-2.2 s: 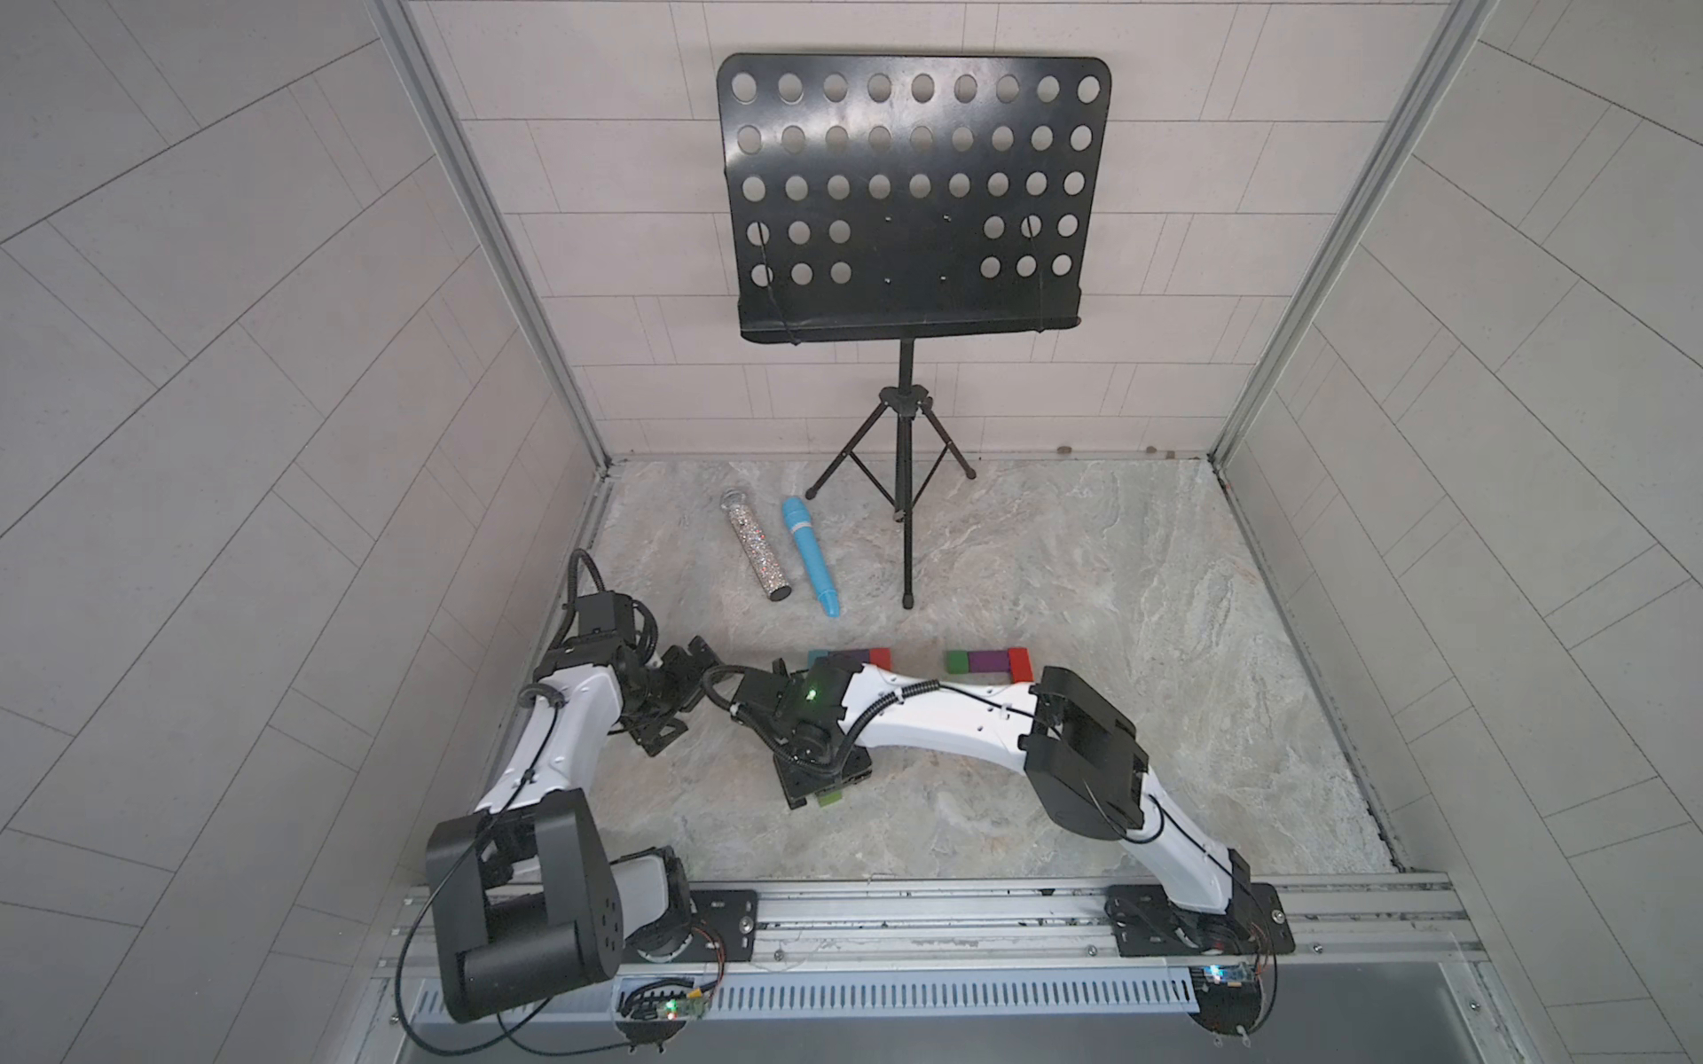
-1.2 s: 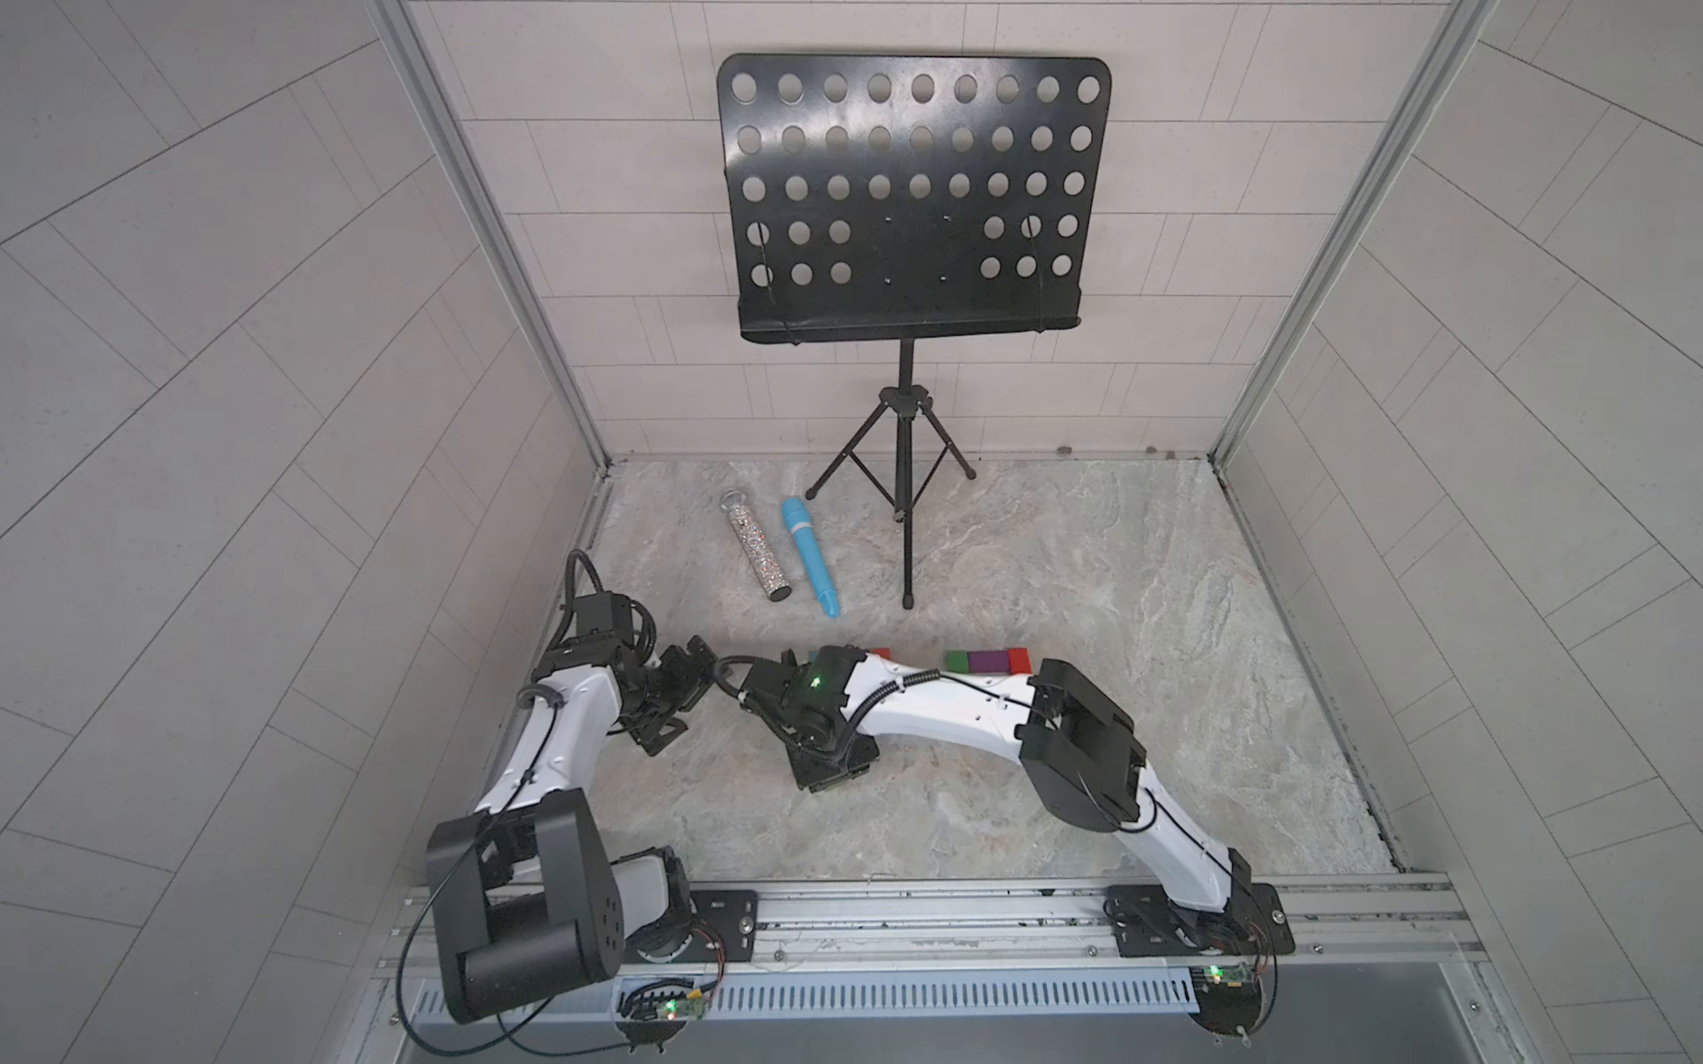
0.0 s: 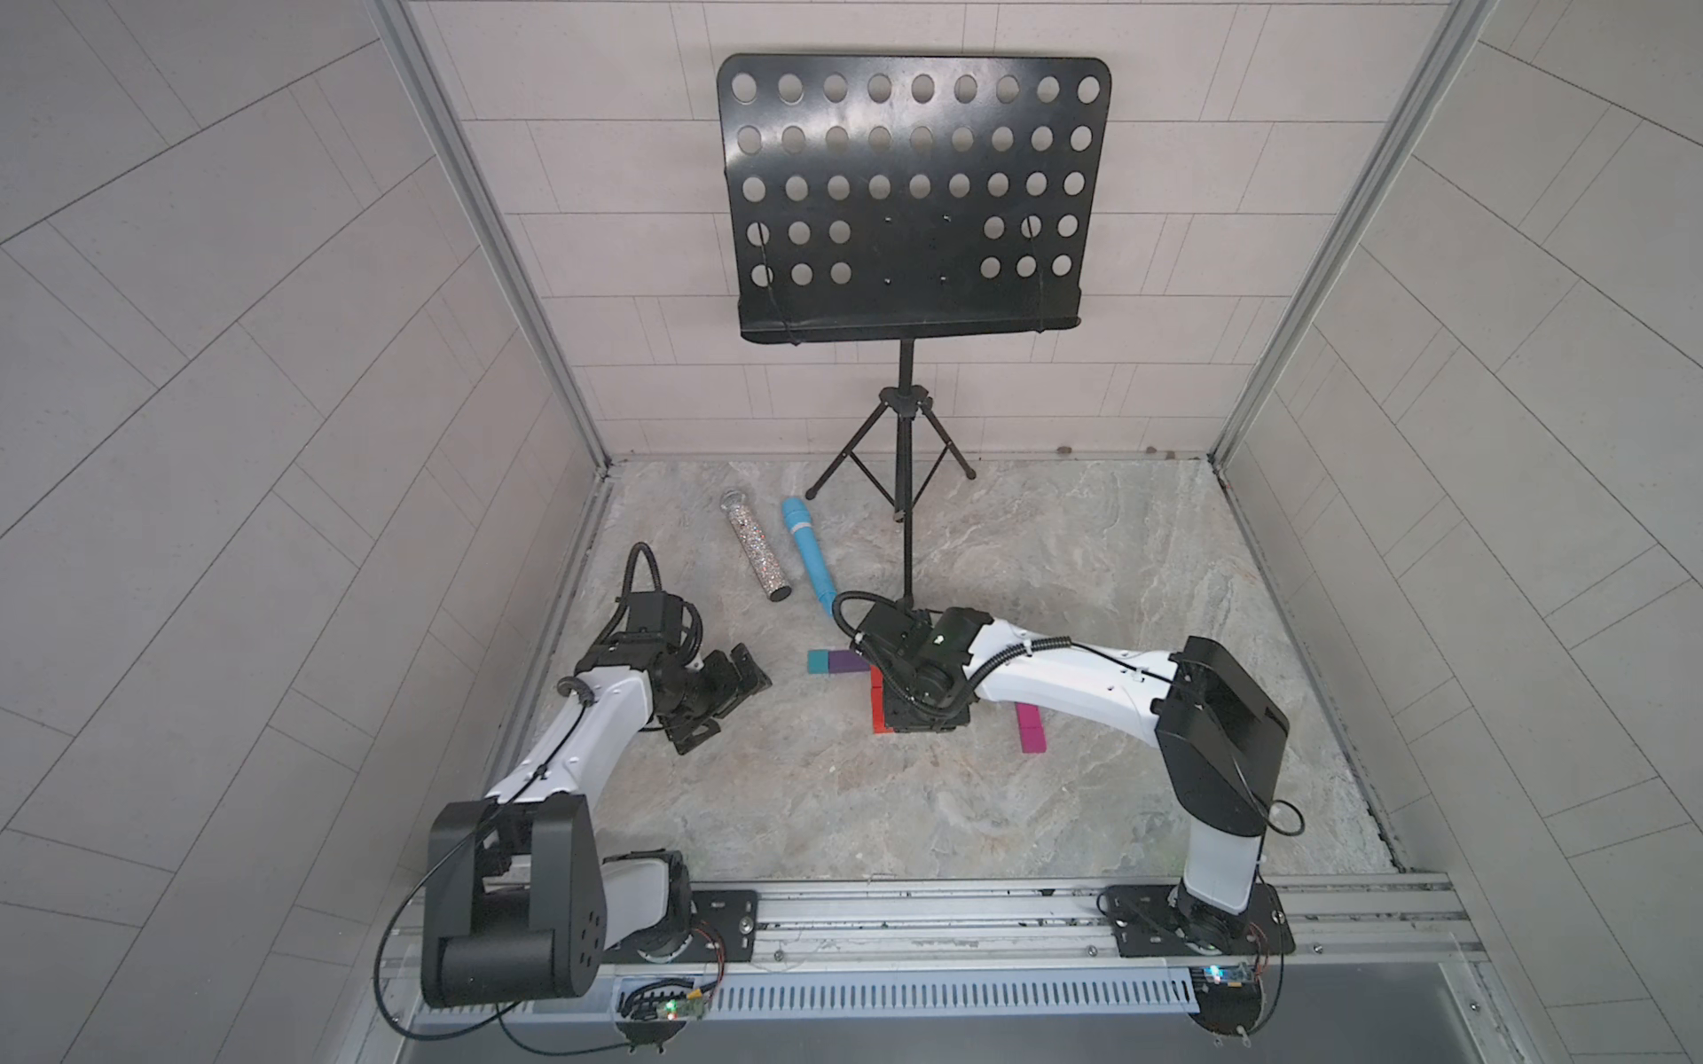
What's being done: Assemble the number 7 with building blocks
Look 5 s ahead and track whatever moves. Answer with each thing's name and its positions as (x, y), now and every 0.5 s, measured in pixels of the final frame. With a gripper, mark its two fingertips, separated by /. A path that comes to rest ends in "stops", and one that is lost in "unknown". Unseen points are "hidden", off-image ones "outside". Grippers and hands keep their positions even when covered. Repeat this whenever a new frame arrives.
right gripper: (907, 721)/(937, 721) (889, 742)/(918, 739) (884, 752)/(913, 749) stops

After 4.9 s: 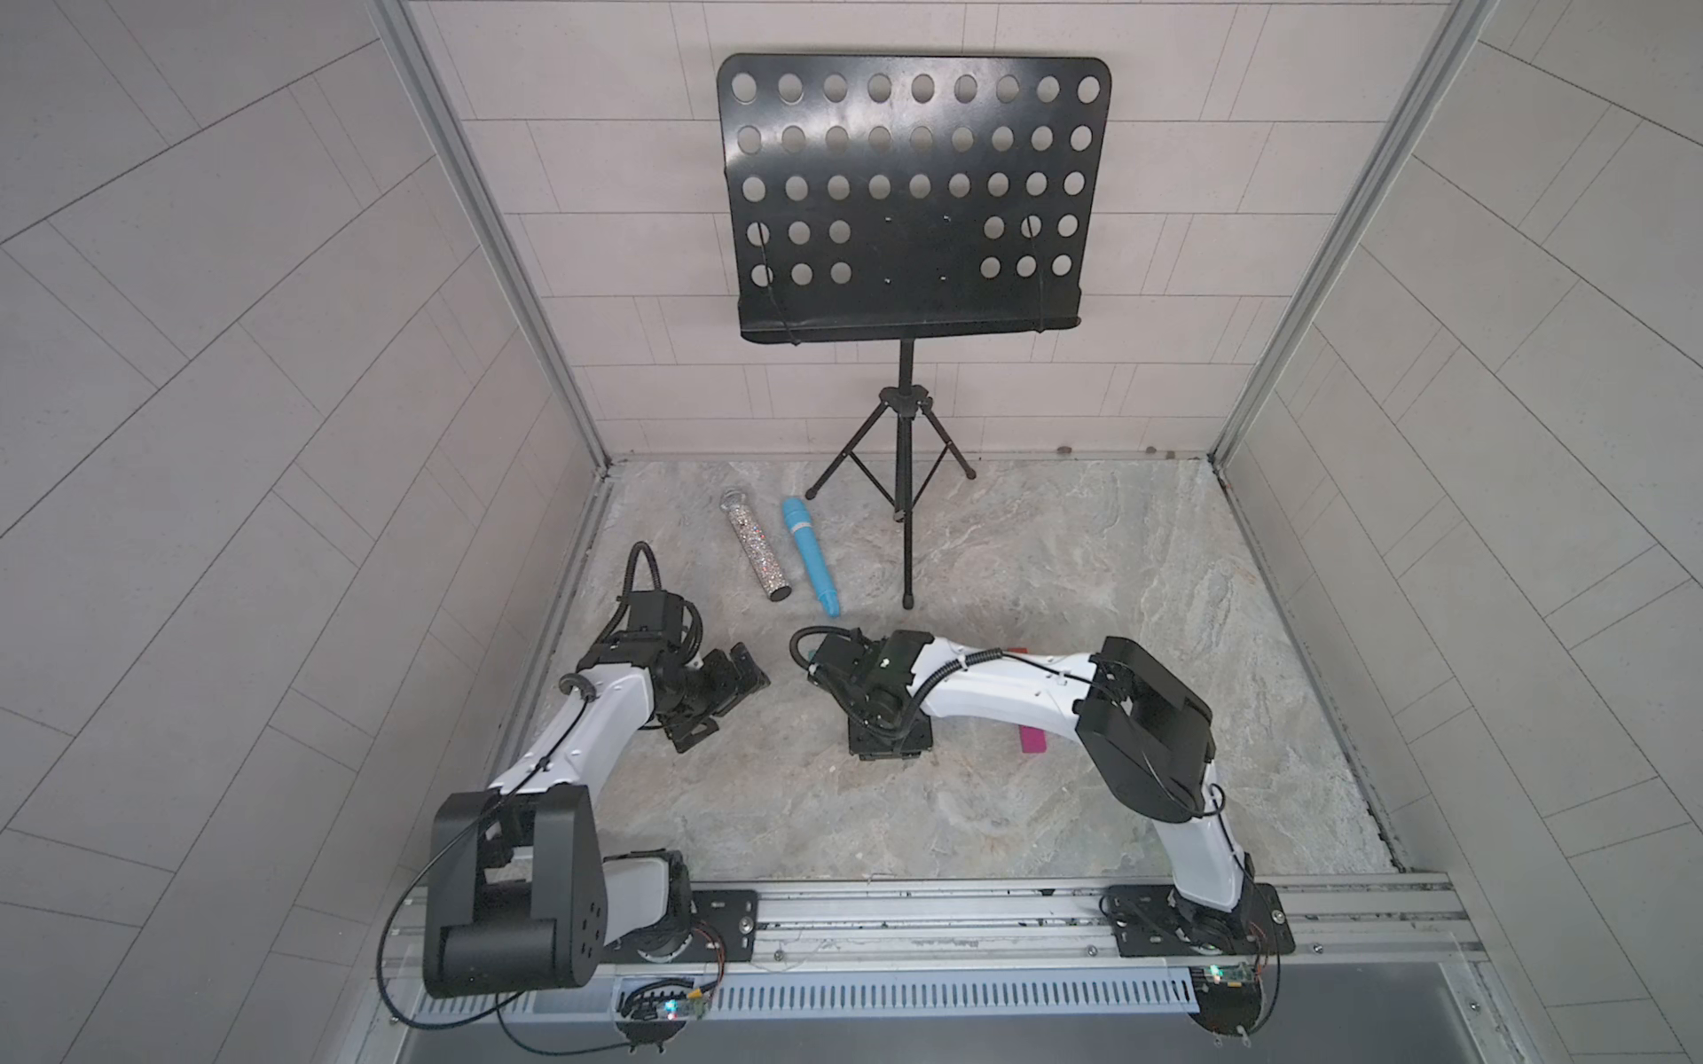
right gripper: (873, 747)/(902, 745) (873, 747)/(902, 745) (873, 747)/(902, 745) (873, 747)/(902, 745) (873, 747)/(902, 745) (880, 738)/(909, 737) (889, 726)/(918, 726) (881, 732)/(909, 731) (875, 736)/(902, 733) (871, 731)/(904, 729) (872, 710)/(915, 710)

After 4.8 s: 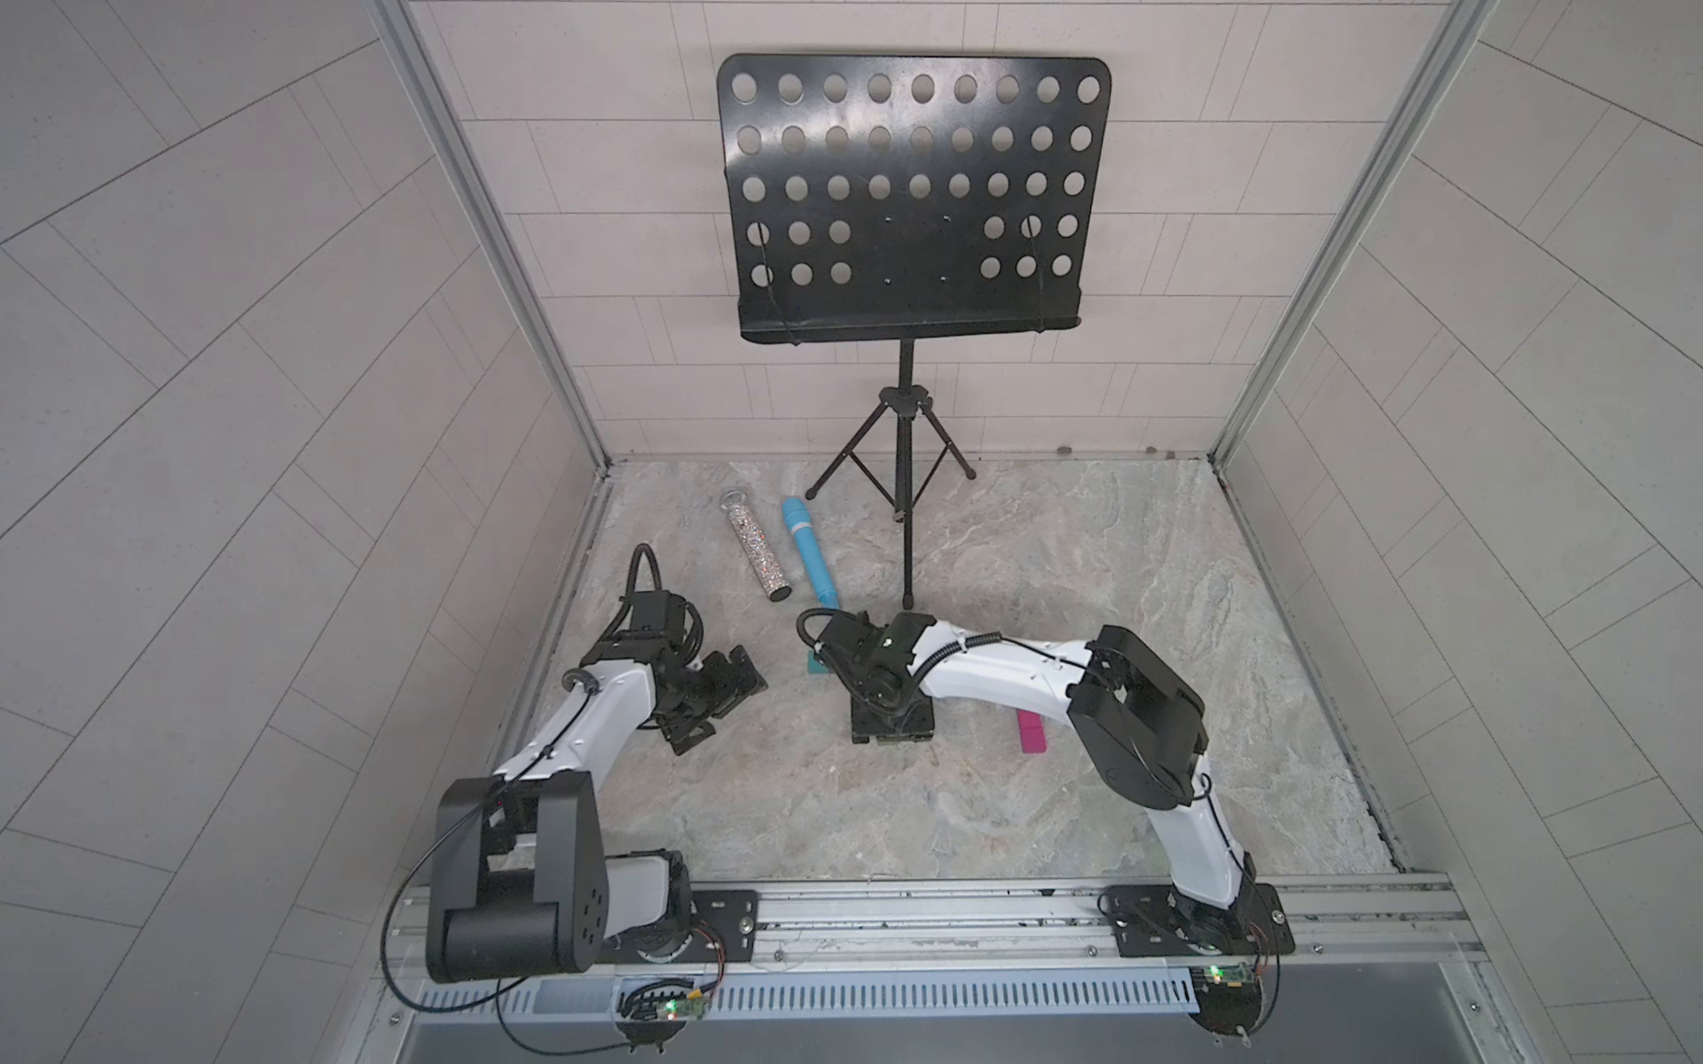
left gripper: (766, 684)/(716, 731) (790, 656)/(741, 692) (809, 633)/(761, 660) (809, 635)/(761, 661) (810, 636)/(763, 663) stops
right gripper: (865, 731)/(910, 731) (884, 678)/(922, 678) (896, 641)/(927, 639) (882, 666)/(907, 657) (871, 680)/(893, 667) (867, 678)/(889, 666) (864, 676)/(885, 665) (876, 636)/(894, 628) (889, 628)/(905, 625) stops

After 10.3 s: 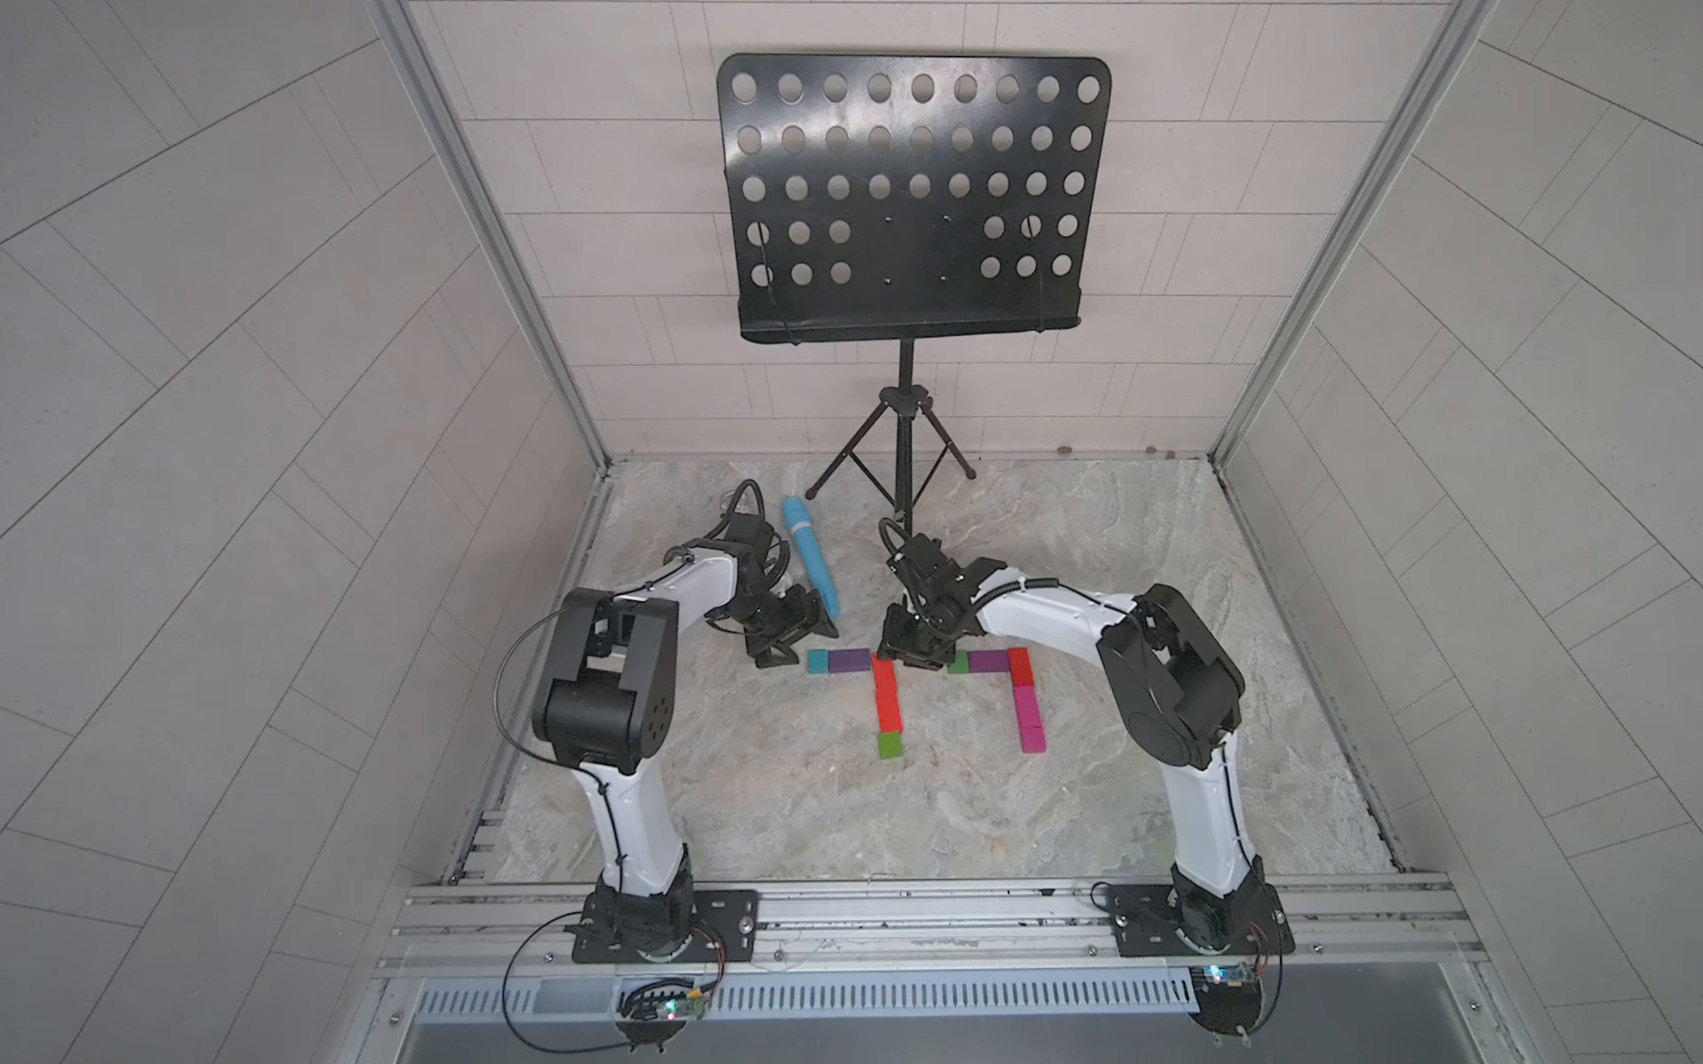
right gripper: (889, 654)/(905, 660) (889, 654)/(905, 660) (886, 656)/(902, 661) (884, 657)/(900, 662) (884, 657)/(899, 662) (884, 657)/(899, 662) (879, 653)/(895, 658) (877, 669)/(893, 674) (876, 690)/(892, 696) (875, 708)/(890, 713) (870, 708)/(885, 713)

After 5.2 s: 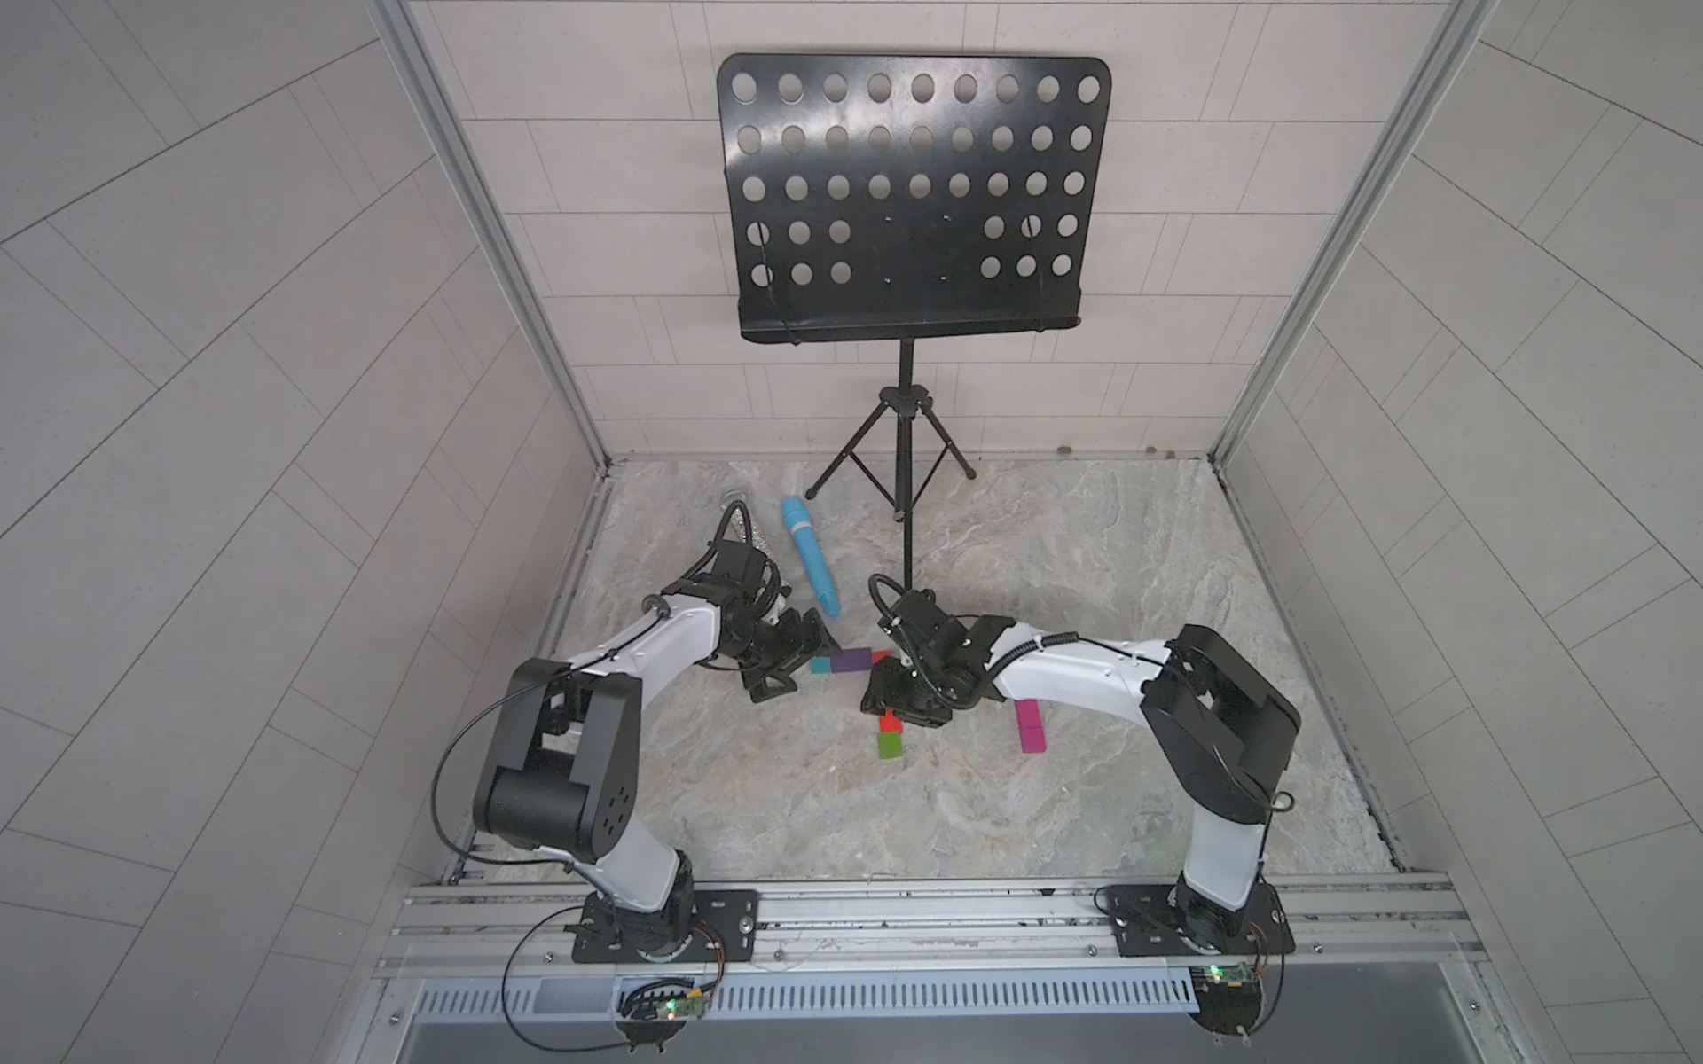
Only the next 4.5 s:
left gripper: (838, 649)/(796, 686) (837, 649)/(796, 688) (835, 649)/(796, 689) (834, 653)/(796, 694) (842, 668)/(808, 704) (857, 693)/(834, 714) (862, 705)/(848, 718) (868, 701)/(855, 715) stops
right gripper: (868, 708)/(884, 713) (871, 709)/(887, 714) (871, 712)/(887, 717) (871, 710)/(887, 716) (883, 705)/(898, 712) (904, 703)/(917, 711) stops

